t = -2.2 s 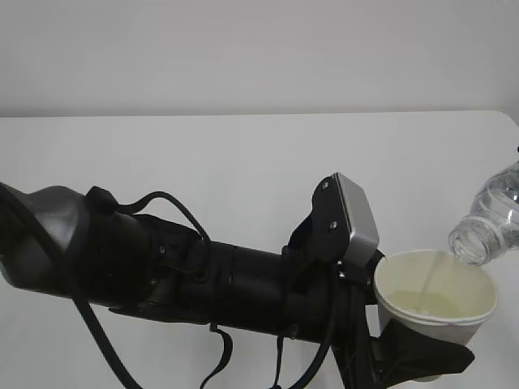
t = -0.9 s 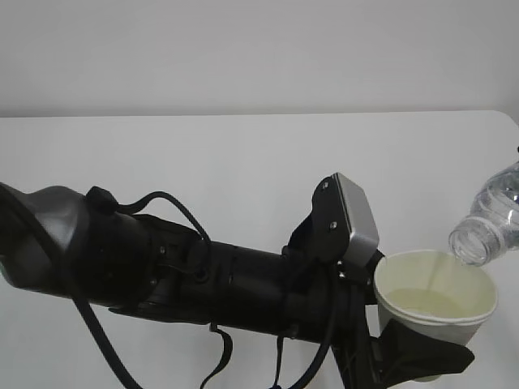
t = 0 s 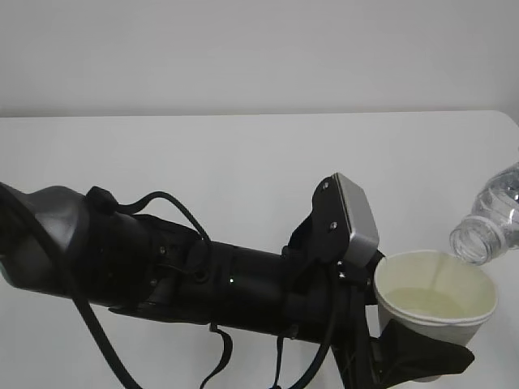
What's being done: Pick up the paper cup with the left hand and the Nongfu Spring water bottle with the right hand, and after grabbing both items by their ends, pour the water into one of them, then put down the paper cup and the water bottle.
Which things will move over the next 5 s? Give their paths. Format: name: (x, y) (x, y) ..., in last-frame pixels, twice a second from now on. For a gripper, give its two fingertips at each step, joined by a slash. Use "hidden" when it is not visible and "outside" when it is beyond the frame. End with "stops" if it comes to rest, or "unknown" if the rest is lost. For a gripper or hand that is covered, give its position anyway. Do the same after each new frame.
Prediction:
clear water bottle with green label: (497, 214) (497, 214) (497, 214) (497, 214) (497, 214) (497, 214) (497, 216) (497, 217) (497, 215) (496, 211) (495, 203)

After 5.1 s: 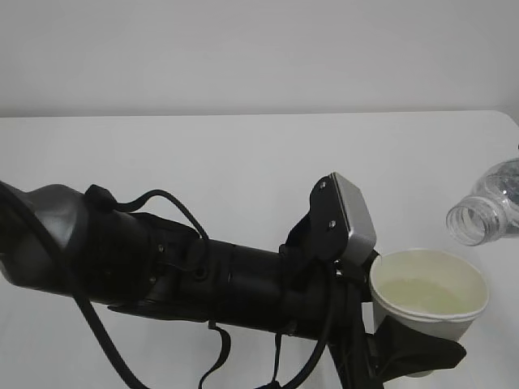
white paper cup: (427, 309) (427, 303) (428, 302) (429, 301) (430, 301) (431, 301) (427, 298) (423, 294) (412, 282) (399, 270) (388, 259)
clear water bottle with green label: (495, 201) (496, 185) (501, 170) (505, 154) (509, 150) (511, 156) (511, 173) (509, 193) (504, 191) (495, 181) (491, 169)
robot's left gripper: (440, 305)/(465, 355) (439, 300)/(465, 348) (442, 299)/(468, 347) (442, 299)/(468, 347) (446, 298)/(473, 347) (446, 298)/(473, 347) (446, 298)/(473, 347) (439, 290)/(465, 336) (429, 280)/(455, 325) (415, 266)/(440, 307) (406, 255)/(430, 293)
robot's right gripper: (516, 194)/(517, 148) (513, 191)/outside (510, 191)/outside (507, 188)/outside (502, 207)/outside (499, 199)/outside (499, 196)/outside (485, 222)/(517, 192) (474, 212)/(508, 188) (455, 202)/(489, 182) (447, 171)/(481, 158)

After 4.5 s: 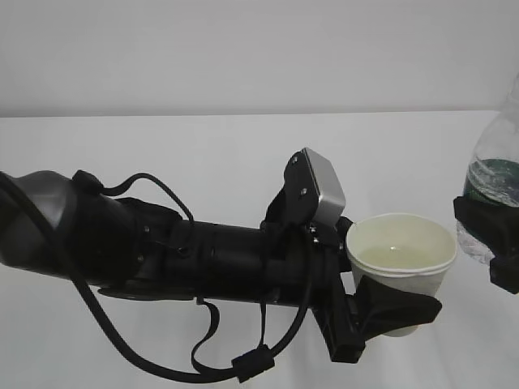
white paper cup: (400, 271) (388, 259) (377, 248) (370, 241) (369, 241) (368, 242) (366, 245) stops
clear water bottle with green label: (495, 182) (491, 170) (487, 158) (482, 155) (475, 162) (461, 168) (444, 171) (430, 173) (426, 178) stops
robot's left gripper: (416, 267)/(440, 308) (407, 255)/(430, 293) (391, 241)/(413, 276) (386, 237)/(409, 271) (385, 237)/(407, 271) (385, 236)/(406, 273) (380, 241)/(400, 278) (379, 244)/(399, 282) stops
robot's right gripper: (456, 203)/(489, 183) (448, 172)/(482, 158) (451, 151)/(487, 144) (449, 156)/(484, 150) (440, 189)/(473, 182) (425, 187)/(456, 181) (408, 192)/(437, 187) (399, 184)/(426, 180) (397, 191)/(425, 186) (391, 190)/(426, 184) (409, 196)/(448, 189)

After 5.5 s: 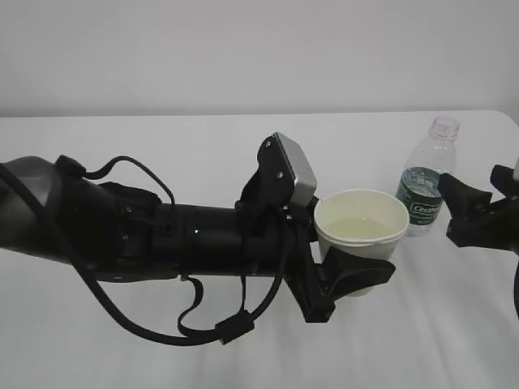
white paper cup: (360, 239) (350, 224) (303, 205) (242, 200) (198, 199) (158, 198) (123, 194) (100, 182) (106, 173) (115, 171) (118, 179)
robot's left gripper: (372, 235)/(394, 270) (365, 221)/(388, 253) (321, 204)/(341, 231) (257, 194)/(275, 214) (214, 195)/(231, 212) (168, 196)/(190, 209) (130, 192)/(155, 201) (100, 185)/(128, 189) (111, 170)/(138, 174) (122, 169)/(148, 173) (122, 182)/(147, 187)

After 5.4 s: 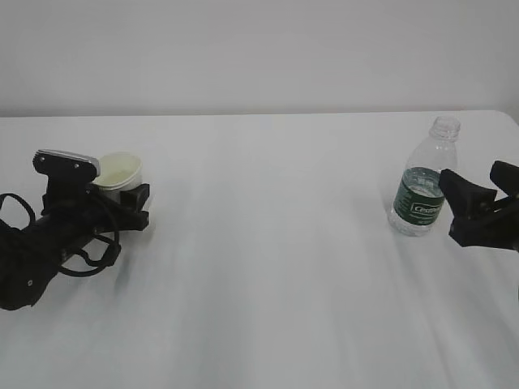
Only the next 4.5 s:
robot's left gripper: (120, 183)/(149, 189) (118, 180)/(153, 187) (117, 198)/(152, 205) (107, 209)/(144, 216) (94, 208)/(132, 214) (77, 207)/(116, 213) (50, 159)/(93, 163) (43, 158)/(87, 161) (42, 171)/(86, 172) (37, 169)/(81, 166)
robot's right gripper: (443, 178)/(488, 169) (443, 178)/(488, 169) (443, 178)/(488, 169) (443, 178)/(488, 169) (443, 178)/(488, 169) (436, 181)/(480, 169) (436, 180)/(480, 170) (431, 175)/(474, 165) (432, 168)/(475, 160) (447, 165)/(491, 157)

